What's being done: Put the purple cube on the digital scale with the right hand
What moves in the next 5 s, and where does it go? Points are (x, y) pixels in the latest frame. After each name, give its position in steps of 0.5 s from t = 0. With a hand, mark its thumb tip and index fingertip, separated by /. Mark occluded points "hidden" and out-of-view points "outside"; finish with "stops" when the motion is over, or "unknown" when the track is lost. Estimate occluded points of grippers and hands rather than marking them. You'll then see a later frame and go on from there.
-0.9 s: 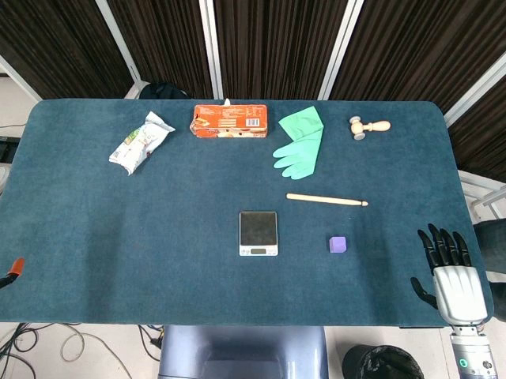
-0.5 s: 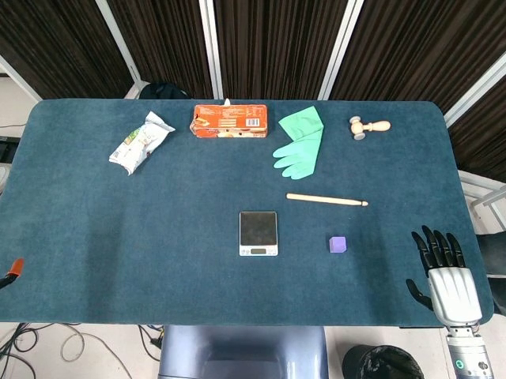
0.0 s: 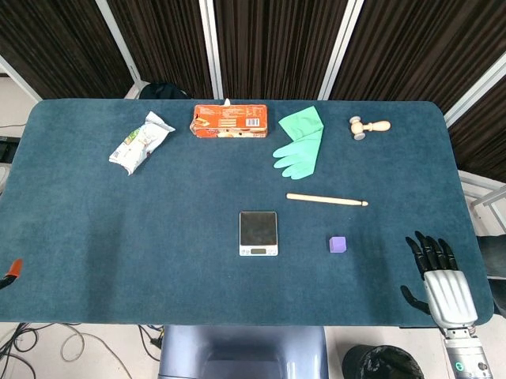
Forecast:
purple cube: (338, 245) (338, 245) (338, 245) (338, 245) (337, 245) (335, 242) (317, 233) (281, 220) (268, 223) (260, 226) (260, 226)
right robot hand: (402, 287)/(407, 238) (371, 277)/(367, 229) (351, 264)/(342, 224) (345, 259)/(338, 231) (343, 255)/(337, 234) (338, 249)/(334, 232) (321, 240)/(315, 223) (285, 227)/(278, 208) (271, 232)/(264, 208) (272, 234)/(261, 203) (324, 241)/(312, 200)

